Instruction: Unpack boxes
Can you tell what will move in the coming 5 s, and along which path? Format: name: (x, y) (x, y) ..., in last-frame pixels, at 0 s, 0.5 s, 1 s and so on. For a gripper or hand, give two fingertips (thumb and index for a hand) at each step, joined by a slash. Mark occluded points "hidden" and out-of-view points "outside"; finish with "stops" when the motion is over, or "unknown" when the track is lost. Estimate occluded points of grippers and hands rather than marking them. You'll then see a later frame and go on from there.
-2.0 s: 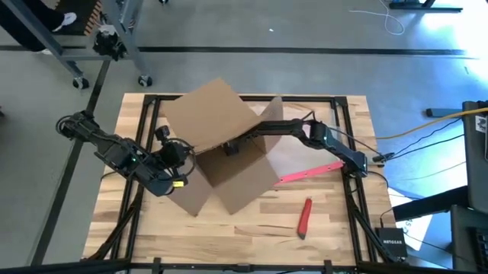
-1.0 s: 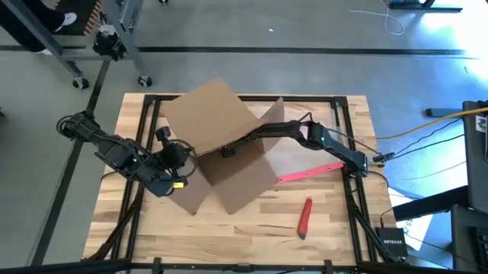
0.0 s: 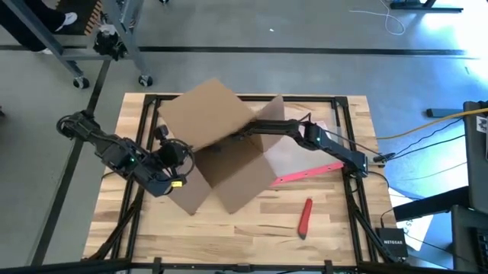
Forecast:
brown cardboard box: (222, 150) (223, 150) (227, 153) (230, 156) (230, 157) (233, 158) (232, 156) (233, 158) (235, 156) (230, 152) (230, 153)
clear pouch with pink trim: (300, 153) (300, 153) (300, 153) (300, 153) (300, 153) (300, 153) (300, 153) (300, 153) (297, 151) (291, 149) (291, 149)
robot's left gripper: (193, 149)/(193, 150) (197, 151)/(197, 151) (200, 152)/(200, 152) (200, 152)/(200, 152) (200, 154)/(200, 154) (202, 156)/(202, 157) (203, 156)/(203, 157) (203, 157)/(203, 158) (200, 148)/(200, 148) (200, 150)/(200, 150) (200, 152)/(200, 152)
robot's right gripper: (216, 129)/(216, 128) (220, 141)/(220, 140) (226, 156)/(227, 156) (228, 168)/(229, 167) (218, 180)/(219, 173) (224, 187)/(228, 176) (224, 184)/(230, 171) (223, 191)/(229, 178) (219, 183)/(225, 169) (219, 189)/(227, 176) (215, 181)/(226, 171)

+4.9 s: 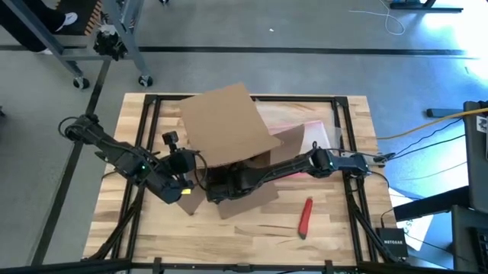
brown cardboard box: (230, 153) (230, 153) (229, 152) (225, 151) stops
black handheld magnifier: hidden hidden hidden (246, 203) (274, 206) (281, 201) (284, 200) stops
robot's left gripper: (200, 151)/(200, 151) (200, 155)/(200, 155) (199, 152)/(199, 153) (192, 150)/(192, 150) (189, 158)/(189, 159) stops
robot's right gripper: (216, 181)/(226, 171) (216, 183)/(226, 174) (221, 187)/(227, 180) (249, 213)/(254, 204) (277, 211)/(283, 205) (279, 209)/(286, 204) (282, 210)/(293, 200) (284, 212)/(295, 199) (267, 220)/(277, 205) (230, 218)/(237, 201) (223, 197)/(231, 182)

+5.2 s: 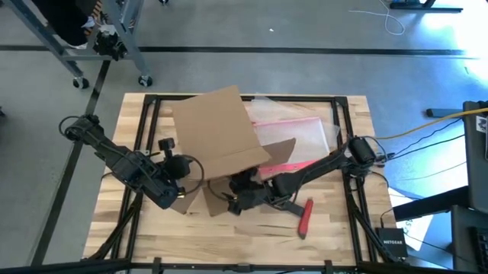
black calculator: hidden hidden hidden hidden hidden hidden hidden hidden hidden (242, 187) (264, 189)
robot's left gripper: (192, 162)/(192, 162) (193, 164)/(193, 164) (194, 165)/(194, 165) (200, 168)/(200, 168) stops
robot's right gripper: (223, 193)/(230, 177) (225, 190)/(234, 177) (217, 175)/(228, 164) (214, 159)/(225, 149) (211, 155)/(222, 146) (215, 169)/(225, 158) (225, 196)/(233, 182) (232, 193)/(239, 178) (223, 185)/(226, 172) (231, 187)/(232, 186) (265, 209)/(265, 208)

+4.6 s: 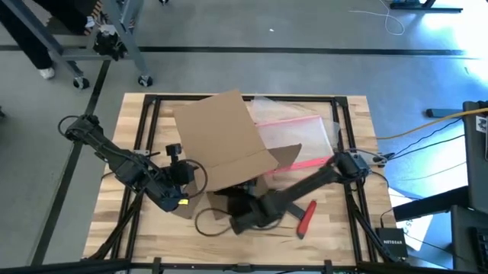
black calculator: (242, 187) (270, 190) (304, 192) (317, 194) stops
human hand: outside outside outside outside outside outside outside outside outside (33, 66)/(36, 73) (52, 17)/(58, 22)
robot's right gripper: (235, 194)/(235, 193) (275, 207)/(275, 206) (303, 201)/(304, 200) (316, 208)/(320, 205) (278, 210)/(287, 198) (230, 194)/(237, 181) (228, 166)/(237, 157) (229, 150)/(239, 144) (226, 153)/(236, 149) (223, 169)/(232, 162) (221, 177)/(230, 169)

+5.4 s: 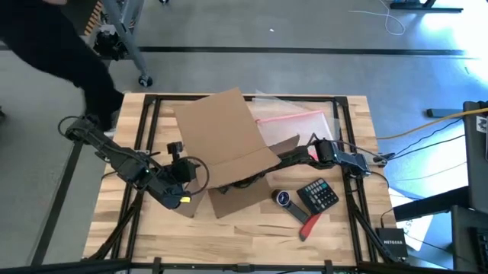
red utility knife: (310, 223) (310, 223) (310, 223) (310, 223) (310, 223) (310, 223) (310, 223) (312, 224) (323, 231) (329, 235) (329, 235)
black handheld magnifier: (291, 205) (291, 205) (291, 205) (291, 205) (291, 205) (291, 205) (291, 205) (292, 206) (299, 210) (303, 212) (303, 212)
long black item in plastic wrapper: hidden hidden hidden hidden (264, 183) (280, 175) (281, 176) hidden hidden (299, 174) (300, 174)
human hand: (59, 0)/(66, 2) outside outside outside (125, 2)/(133, 6) (172, 50)/(170, 59) (185, 39)/(181, 47) outside outside outside outside
robot's right gripper: (223, 175)/(231, 166) (222, 176)/(226, 172) (223, 177)/(223, 176) (231, 185)/(231, 184) (255, 192)/(255, 191) (277, 175)/(277, 175) (263, 181)/(263, 181) (264, 176)/(264, 176) (292, 178)/(292, 178) (254, 189)/(254, 189) (226, 181)/(231, 171)

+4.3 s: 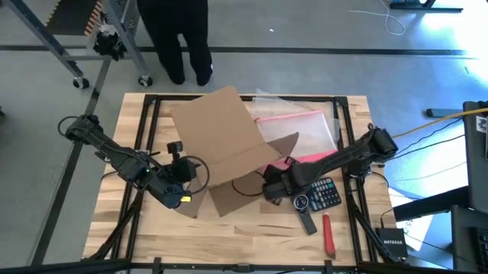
robot's right gripper: (276, 181)/(276, 181) (234, 189)/(237, 185) (219, 166)/(228, 156) (221, 144)/(229, 138) (223, 139)/(230, 135) (225, 151)/(231, 145) (224, 189)/(227, 180) (223, 176)/(227, 167) (242, 209)/(243, 199) (248, 210)/(255, 200) (239, 206)/(251, 193)

